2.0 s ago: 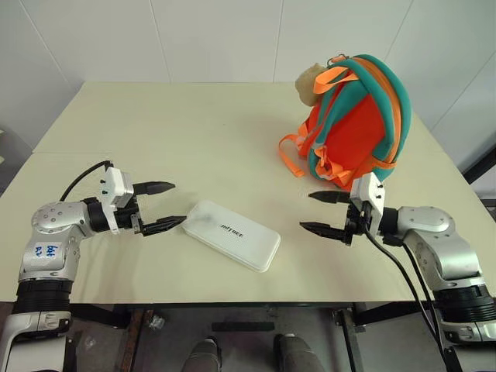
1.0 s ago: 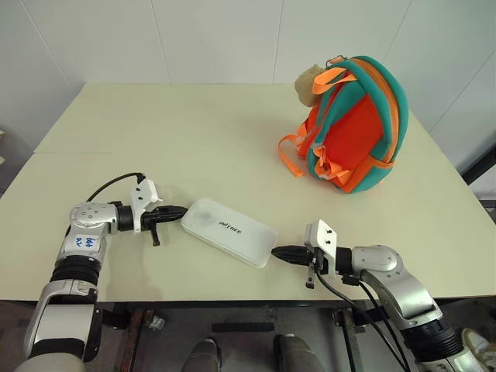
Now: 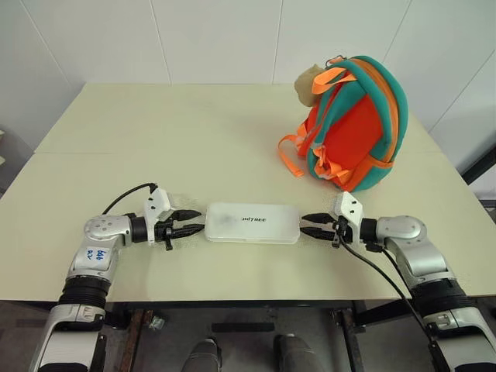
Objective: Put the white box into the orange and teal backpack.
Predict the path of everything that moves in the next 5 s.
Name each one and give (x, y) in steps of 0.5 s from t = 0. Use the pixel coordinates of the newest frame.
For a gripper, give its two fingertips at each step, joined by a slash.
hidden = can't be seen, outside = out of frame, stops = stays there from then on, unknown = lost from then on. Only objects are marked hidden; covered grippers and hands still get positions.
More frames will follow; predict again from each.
white plastic box: (253, 223) (253, 223) (253, 223) (246, 224) (251, 226) (212, 203) (197, 200) (191, 204) (180, 199) (173, 176) (198, 164)
orange and teal backpack: (354, 126) (354, 126) (354, 126) (354, 126) (354, 126) (354, 126) (341, 123) (326, 119) (305, 148) (296, 170) (301, 172)
beige plush keychain: (312, 85) (312, 85) (312, 85) (312, 85) (312, 85) (312, 85) (295, 89) (275, 93) (255, 143) (246, 178) (246, 181)
left gripper: (201, 213)/(205, 226) (206, 215)/(206, 226) (219, 216)/(214, 222) (232, 215)/(227, 222) (237, 223)/(233, 227) (201, 206)/(199, 211) (188, 205)/(187, 210) (182, 210)/(182, 216) (172, 206)/(172, 212) (165, 188)/(165, 194) (184, 180)/(182, 179)
right gripper: (301, 217)/(299, 229) (311, 211)/(305, 232) (305, 217)/(298, 240) (292, 218)/(286, 244) (292, 222)/(287, 250) (317, 159)/(297, 179) (307, 129)/(282, 143) (288, 111)/(262, 122) (281, 164)/(268, 171) (281, 206)/(278, 211) (279, 210)/(275, 215)

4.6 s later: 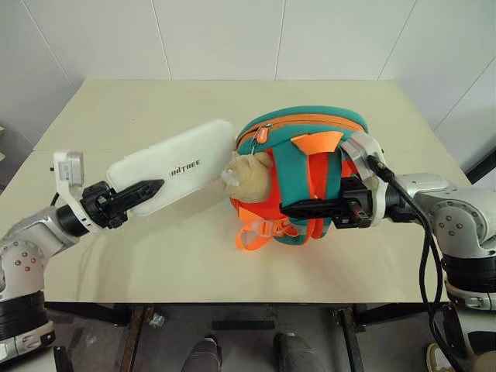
white plastic box: (174, 167) (208, 163) (236, 158) hidden hidden hidden hidden hidden hidden hidden hidden
orange and teal backpack: (298, 170) (301, 172) (296, 172) (289, 173) (286, 171) stops
beige plush keychain: (247, 177) (243, 181) (230, 182) (223, 184) (223, 183) (239, 181) (247, 179) (239, 181) (236, 176) (236, 177) (234, 170)
left gripper: (164, 181)/(164, 188) (192, 179)/(191, 173) (225, 173)/(225, 156) (245, 166)/(245, 151) (216, 193)/(220, 155) (232, 205)/(229, 159) (249, 205)/(241, 158) (242, 215)/(239, 164) (243, 183)/(232, 136) (232, 196)/(226, 158) (228, 187)/(225, 167)
right gripper: (282, 206)/(279, 211) (277, 210)/(273, 214) (269, 209)/(266, 214) (266, 210)/(262, 214) (267, 205)/(264, 208) stops

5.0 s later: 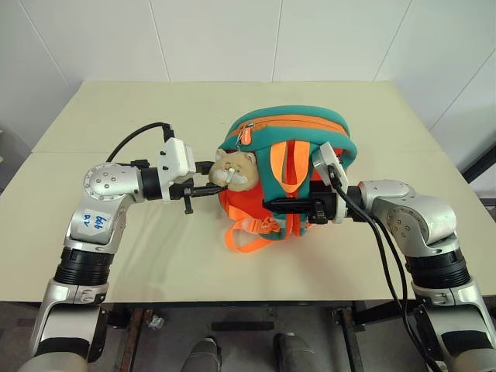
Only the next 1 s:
orange and teal backpack: (284, 169) (271, 169) (277, 174)
beige plush keychain: (234, 170) (164, 159) (200, 200)
left gripper: (228, 187)/(225, 167) (158, 173)/(154, 158) (198, 210)/(194, 199)

